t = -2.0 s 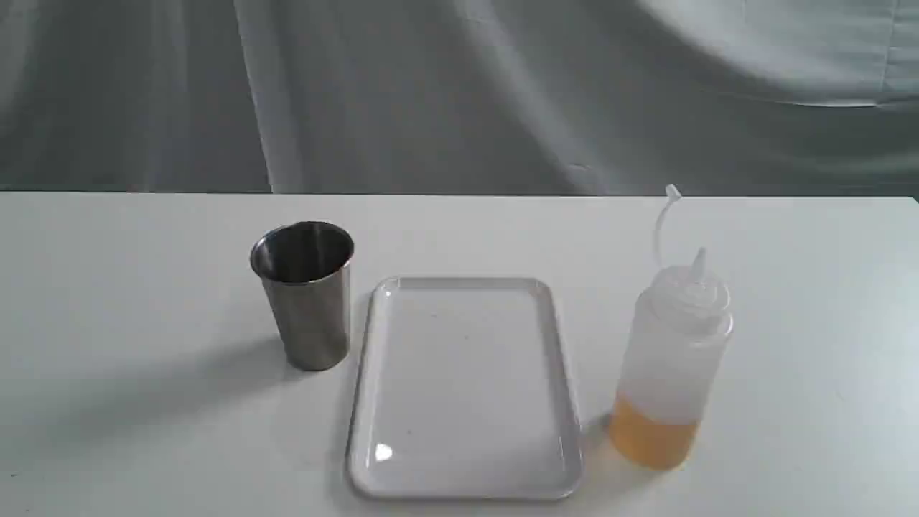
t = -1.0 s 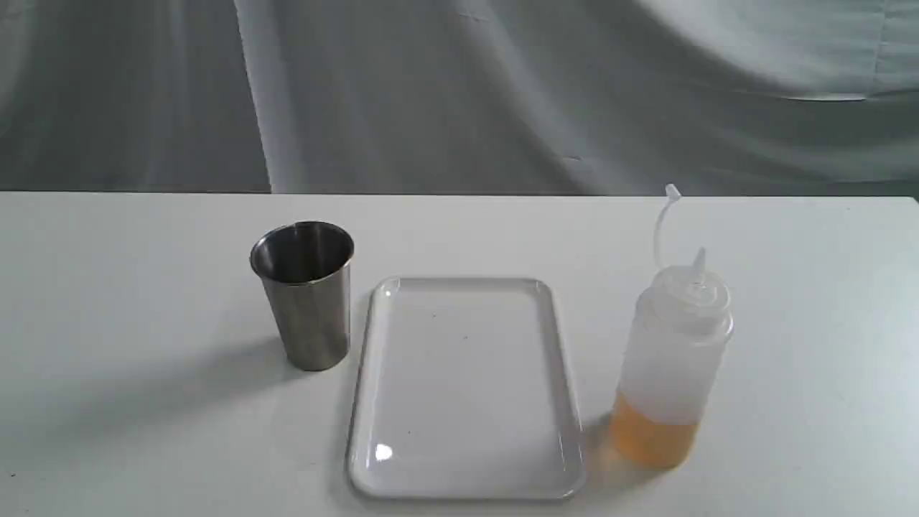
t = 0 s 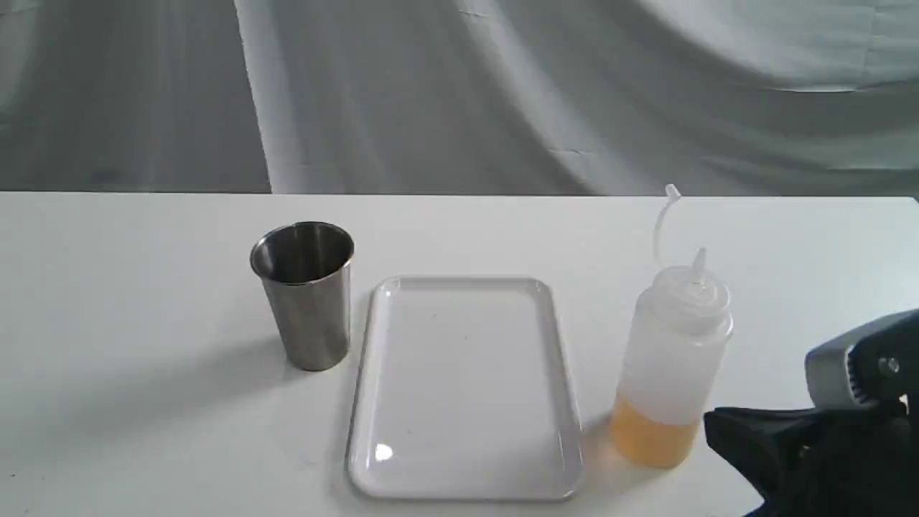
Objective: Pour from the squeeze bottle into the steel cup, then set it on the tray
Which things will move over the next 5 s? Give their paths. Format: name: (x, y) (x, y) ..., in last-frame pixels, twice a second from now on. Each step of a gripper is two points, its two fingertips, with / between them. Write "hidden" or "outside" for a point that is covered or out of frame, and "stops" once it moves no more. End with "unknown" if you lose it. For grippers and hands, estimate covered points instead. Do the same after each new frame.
robot's right gripper: (716, 422)/(716, 422) (720, 470)/(720, 470) (715, 476)/(715, 476) (698, 485)/(733, 472) (661, 499)/(768, 466) (663, 499)/(772, 473) (668, 482)/(779, 465) (666, 464)/(790, 451) (642, 433)/(764, 415) (594, 398)/(706, 384) (605, 386)/(712, 376)

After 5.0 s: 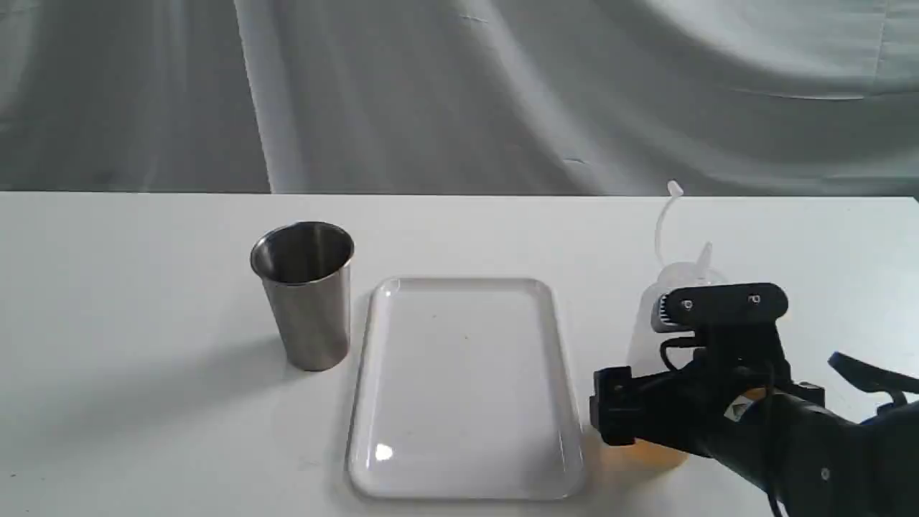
translucent squeeze bottle with amber liquid: (673, 365) (669, 284) (664, 203) (659, 122) (545, 150) (431, 178) (411, 185) (425, 181) (428, 165) (436, 172) (442, 186)
robot's right gripper: (605, 386)/(712, 376) (617, 380)/(696, 370) (597, 343)/(676, 323) (609, 161)/(695, 126) (489, 143)/(558, 81) (407, 221)/(459, 151) (415, 232)/(465, 162) (449, 230)/(485, 156) (445, 201)/(483, 132) (453, 215)/(486, 146) (457, 240)/(484, 171)

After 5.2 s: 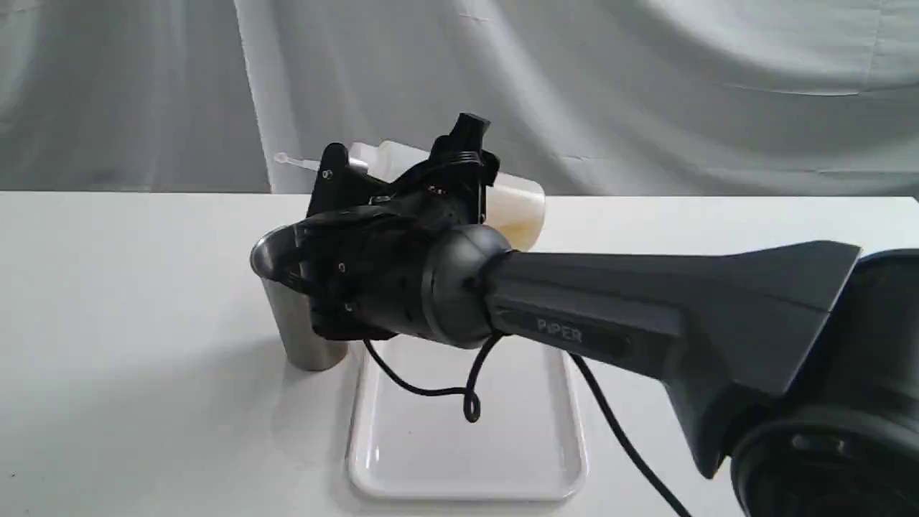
translucent squeeze bottle with amber liquid: (442, 190) (438, 180) (435, 171) (433, 161) (434, 148) (436, 136) (437, 130) (438, 125) (438, 121) (438, 121) (440, 131)
robot's right gripper: (454, 233)/(479, 163) (450, 222)/(464, 148) (459, 210)/(462, 134) (460, 192)/(455, 115) (465, 176)/(446, 100) (468, 164)/(440, 90) (472, 157)/(438, 84) (472, 148)/(435, 76) stops

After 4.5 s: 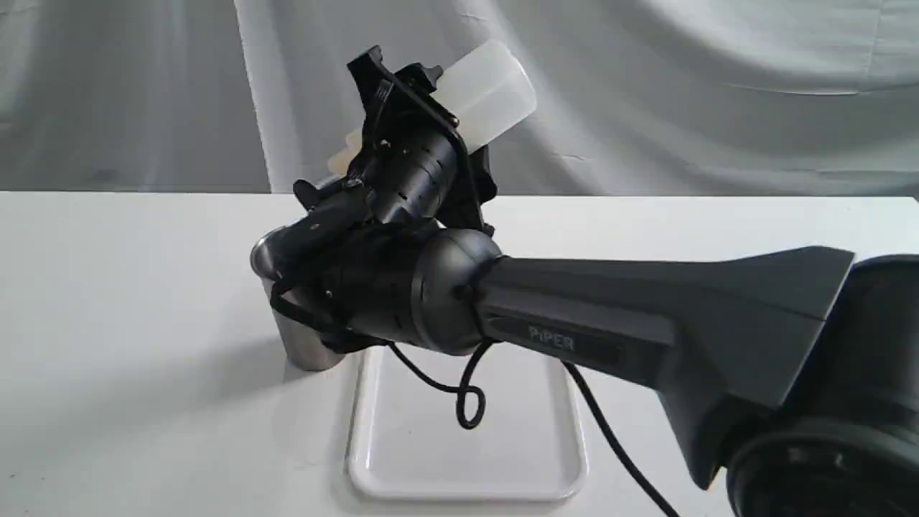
translucent squeeze bottle with amber liquid: (438, 121) (440, 131) (442, 140) (448, 135) (458, 106) (478, 87) (512, 83) (500, 130) (459, 209) (435, 273) (431, 294)
robot's right gripper: (475, 143)/(432, 74) (472, 144)/(434, 73) (459, 179)/(471, 105) (427, 155)/(489, 110) (426, 120)/(497, 79) (421, 87)/(506, 65) (453, 95)/(539, 72) (480, 183)/(563, 163) (418, 253)/(492, 223) (397, 316)/(462, 280) (396, 335)/(457, 296)

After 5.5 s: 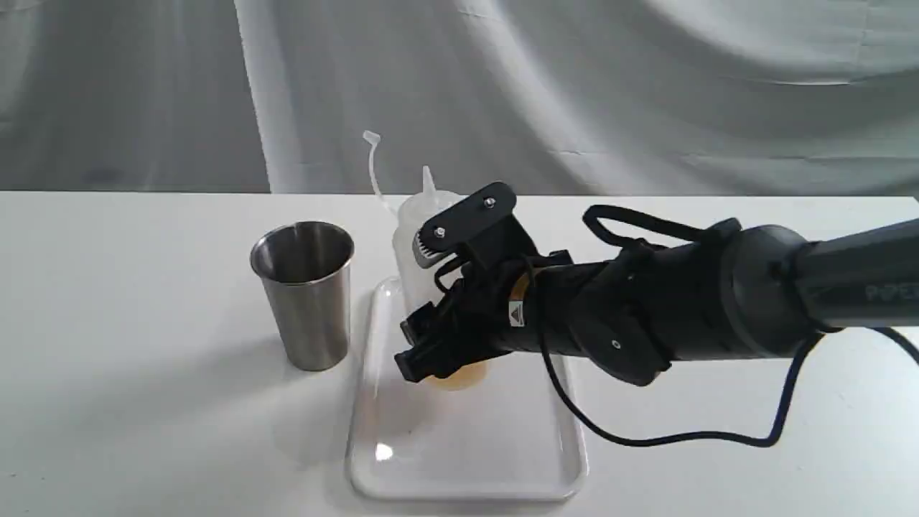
translucent squeeze bottle with amber liquid: (442, 289) (445, 302) (446, 306) (447, 307) (449, 310) (457, 317) stops
robot's right gripper: (412, 329)/(471, 290) (415, 342)/(474, 305) (416, 342)/(475, 305) (418, 347)/(477, 308) (410, 349)/(482, 302) (401, 339)/(487, 286) (404, 261)/(500, 205) (493, 230)/(610, 148) (712, 222)/(742, 202) (744, 265)/(744, 265) (743, 255)/(743, 255)

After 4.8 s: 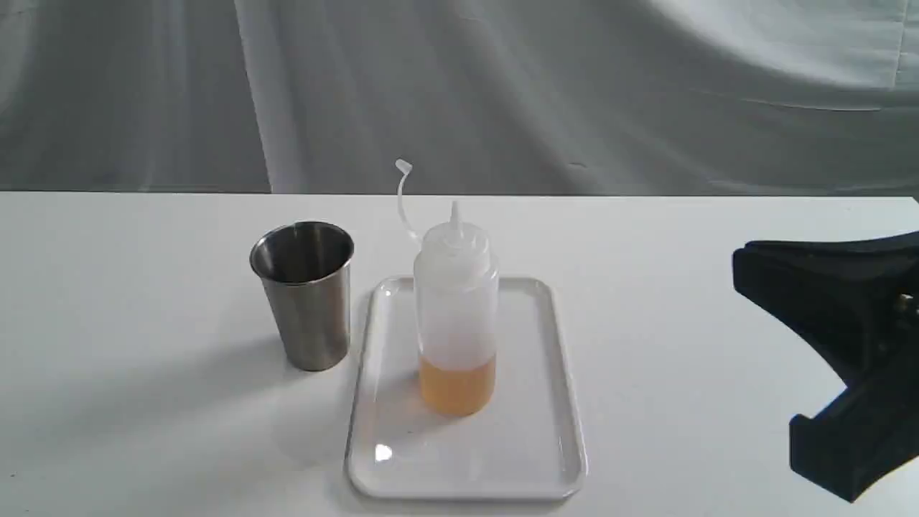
robot's right gripper: (744, 265)/(744, 265) (774, 216)/(774, 216) outside outside outside outside stops

